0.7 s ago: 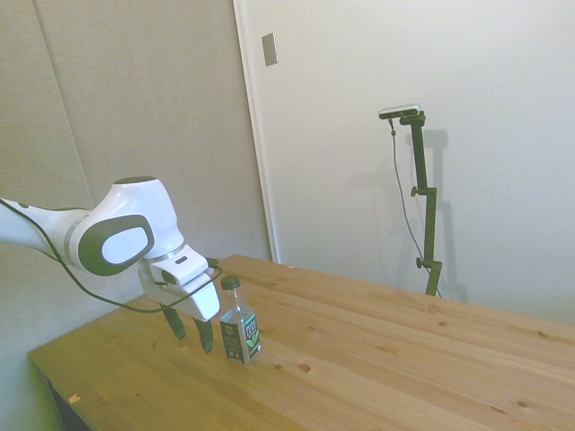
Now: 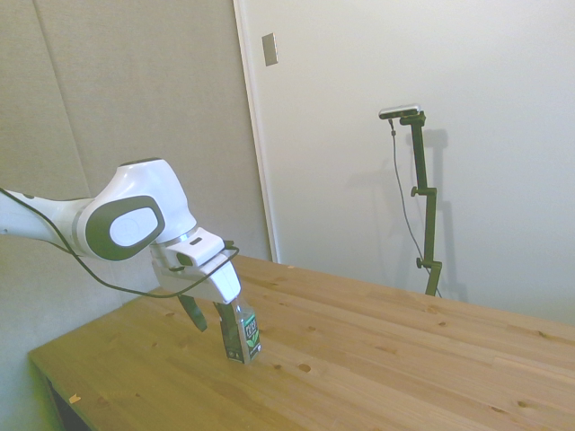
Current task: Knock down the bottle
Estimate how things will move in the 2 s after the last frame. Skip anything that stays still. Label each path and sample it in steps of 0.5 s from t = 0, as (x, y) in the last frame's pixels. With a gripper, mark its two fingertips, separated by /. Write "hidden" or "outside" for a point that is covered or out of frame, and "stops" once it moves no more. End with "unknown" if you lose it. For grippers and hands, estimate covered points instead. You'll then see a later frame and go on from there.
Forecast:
clear bottle with green label: (239, 325) (239, 325) (239, 325) (244, 319) (249, 313)
robot gripper: (204, 330)/(233, 340) (212, 318)/(233, 324) (222, 313)/(230, 314) (235, 301)/(241, 302) (249, 288)/(253, 290)

